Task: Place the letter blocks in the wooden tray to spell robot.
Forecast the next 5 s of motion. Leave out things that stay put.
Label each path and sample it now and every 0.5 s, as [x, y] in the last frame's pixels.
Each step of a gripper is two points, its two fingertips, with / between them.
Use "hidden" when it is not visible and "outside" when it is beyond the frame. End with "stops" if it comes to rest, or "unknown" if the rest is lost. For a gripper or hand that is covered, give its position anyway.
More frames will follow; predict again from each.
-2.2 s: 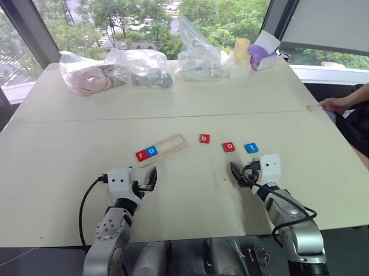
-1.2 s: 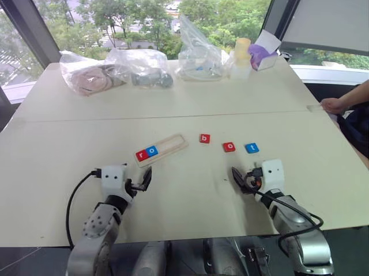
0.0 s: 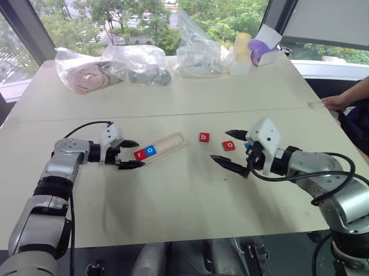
wooden tray: [160, 150] [161, 149] [162, 149] [170, 158] [182, 178] [185, 186] stops
red letter r block: [140, 155] [141, 154] [144, 153] [152, 160] [162, 177] [165, 184] stops
blue letter o block: [150, 151] [151, 150] [156, 149] [168, 157] [180, 176] [183, 184] stops
left gripper: [140, 145]/[145, 163] [143, 144]/[149, 164] [145, 145]/[151, 164] [151, 153]/[156, 172] [163, 168]/[164, 191] [167, 175]/[167, 200] [159, 169]/[162, 195] [148, 156]/[156, 180] [148, 152]/[158, 175] [150, 150]/[160, 173] [150, 149]/[162, 171]
right gripper: [210, 155]/[225, 132] [211, 154]/[226, 131] [211, 152]/[227, 129] [210, 151]/[226, 127] [210, 151]/[225, 127] [207, 155]/[222, 130] [202, 154]/[217, 133] [197, 144]/[213, 129] [194, 143]/[209, 128] [190, 140]/[207, 128] [189, 136]/[208, 128]

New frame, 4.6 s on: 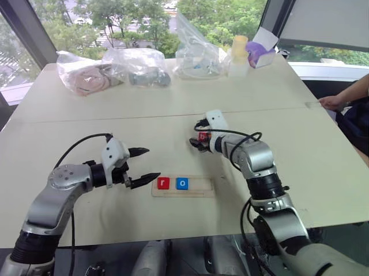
red letter b block: [204, 137] [204, 137] hidden hidden [239, 175] [239, 177] [239, 177] [229, 174] [207, 179] [197, 185] [197, 185]
left gripper: [150, 150]/[161, 173] [150, 149]/[162, 171] [149, 147]/[163, 168] [153, 147]/[166, 168] [157, 149]/[169, 173] stops
right gripper: [189, 139]/[206, 128] [189, 135]/[208, 128] [191, 133]/[206, 130] [201, 135]/[214, 132] [225, 166]/[239, 162] [237, 180]/[246, 163] [239, 188]/[241, 164] [228, 183]/[228, 166] [205, 186]/[206, 172] [194, 192]/[195, 173] [195, 192]/[195, 165]

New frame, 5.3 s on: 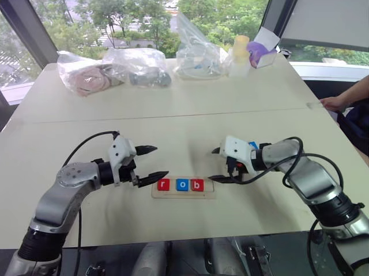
blue letter o block: [182, 185] [181, 185] [178, 185] [173, 184] stops
red letter b block: [197, 185] [194, 185] [190, 185] [184, 184] stops
red letter o block: hidden [227, 145] [227, 145] [227, 145] [227, 145] [227, 145] [227, 145] [229, 151] [237, 175] [238, 177] [228, 174]
right gripper: [208, 177]/[211, 152] [204, 183]/[207, 158] [195, 185]/[199, 159] [190, 185]/[193, 159] [191, 177]/[196, 153] [207, 141]/[223, 124] [215, 142]/[230, 131] [222, 151]/[235, 146] [232, 177]/[246, 168] [240, 183]/[250, 162] [227, 181]/[233, 163]

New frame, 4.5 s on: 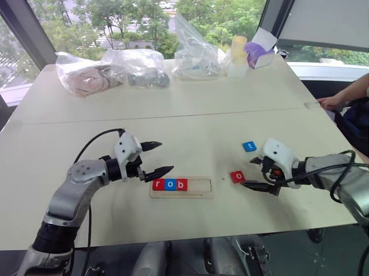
red letter o block: [238, 177] [228, 174] [219, 171] [203, 177] [197, 185] [195, 185] stops
left gripper: [162, 143]/[174, 167] [161, 147]/[170, 173] [159, 151]/[166, 179] [158, 152]/[165, 180] [157, 151]/[166, 178] [157, 152]/[166, 179] [157, 150]/[166, 177] [157, 149]/[166, 175] [158, 147]/[168, 174] [159, 147]/[168, 174] [161, 146]/[170, 172]
right gripper: [240, 183]/[250, 162] [227, 181]/[233, 163] [214, 178]/[216, 164] [197, 184]/[198, 171] [189, 192]/[191, 177] [186, 196]/[187, 171] [185, 191]/[188, 165] [190, 188]/[193, 162] [202, 182]/[206, 157] [211, 171]/[217, 148] [232, 154]/[245, 138]

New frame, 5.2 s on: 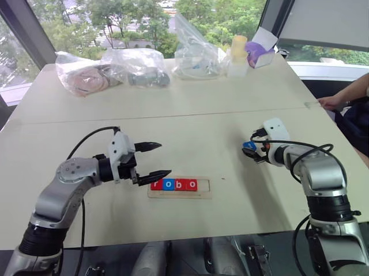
blue letter t block: [250, 147] [248, 160] [248, 173] [245, 178] [243, 179] [241, 178] [228, 180] [208, 185] [206, 186] stops
right gripper: [242, 149]/[257, 137] [242, 161]/[256, 153] [241, 174]/[256, 165] [241, 181]/[254, 163] [240, 184]/[250, 165] [239, 184]/[243, 170] [227, 187]/[228, 174] [207, 192]/[209, 179] [205, 194]/[207, 180] [203, 193]/[206, 179] [203, 196]/[204, 174]

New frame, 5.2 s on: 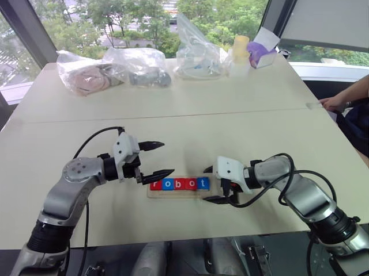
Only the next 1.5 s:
right gripper: [202, 198]/[203, 171] [207, 167]/[214, 144] [204, 177]/[209, 152] [209, 171]/[216, 147]

